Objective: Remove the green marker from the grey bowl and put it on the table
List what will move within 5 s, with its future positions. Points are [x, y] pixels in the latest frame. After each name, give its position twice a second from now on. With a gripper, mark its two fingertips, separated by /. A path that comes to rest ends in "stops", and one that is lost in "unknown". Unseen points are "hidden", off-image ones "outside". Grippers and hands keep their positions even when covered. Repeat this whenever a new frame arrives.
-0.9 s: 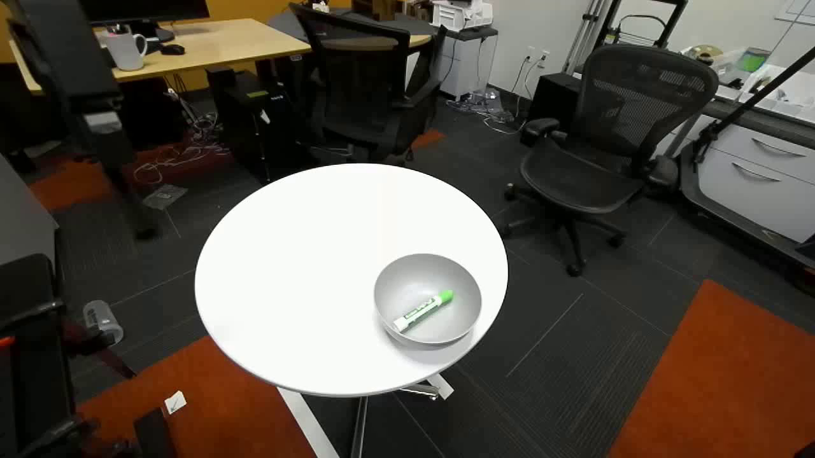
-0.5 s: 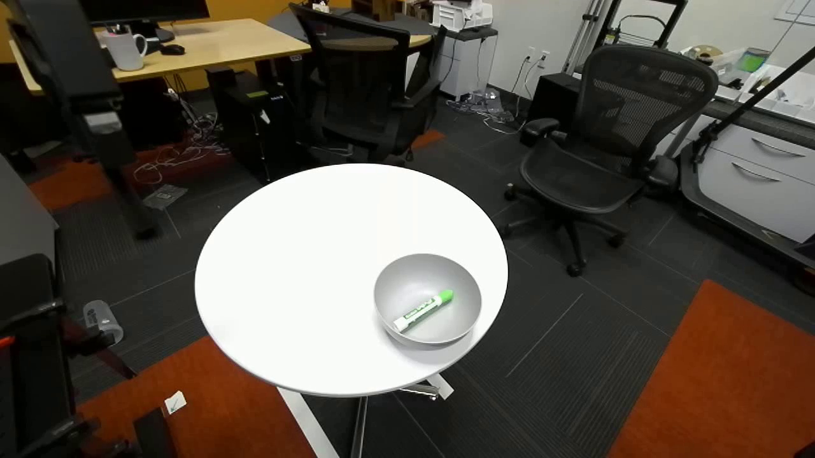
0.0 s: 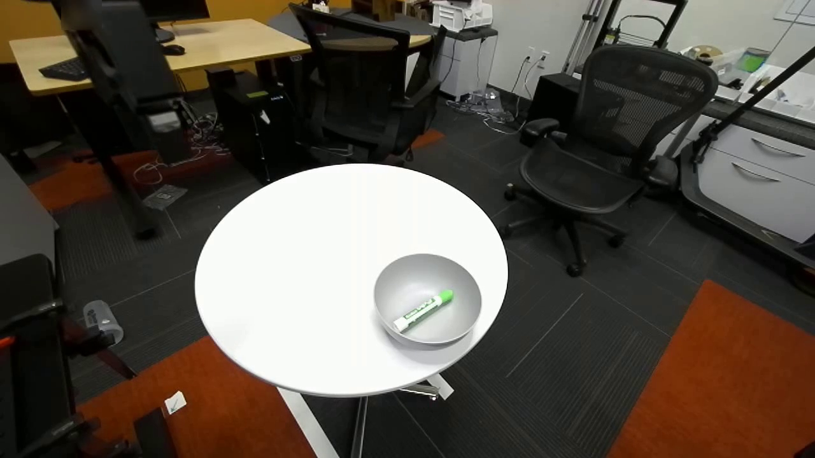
green and white marker: [423, 310] [423, 310] [423, 310] [423, 310] [423, 310] [423, 310] [423, 310] [423, 310] [427, 313] [430, 290] [422, 240]
gripper: [185, 157]/[153, 143] [308, 204]/[269, 183] [372, 261]/[338, 229] [416, 291]/[384, 258] [431, 300]/[398, 269] [447, 304]/[414, 273] [452, 315]/[419, 283] [450, 324]/[421, 294] [441, 321]/[431, 311] [451, 303]/[444, 297] [435, 237]/[428, 232]

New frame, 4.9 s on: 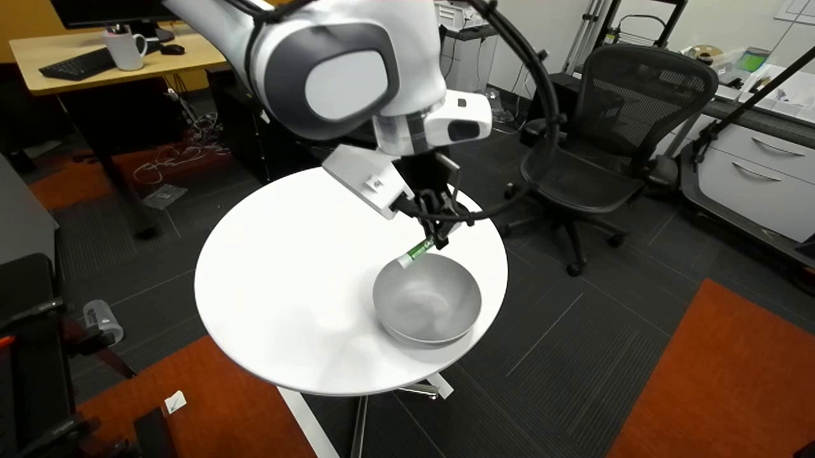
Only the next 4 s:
green and white marker: [428, 243] [380, 218] [332, 193] [292, 176] [283, 191] [274, 204] [266, 206] [259, 207] [255, 207]
gripper: [444, 246]/[436, 241] [367, 193]/[360, 189] [318, 168]/[312, 165] [308, 176]/[301, 174] [296, 199]/[288, 198] [284, 200]/[276, 199] [288, 196]/[268, 195] [300, 184]/[262, 181] [302, 181]/[264, 178]

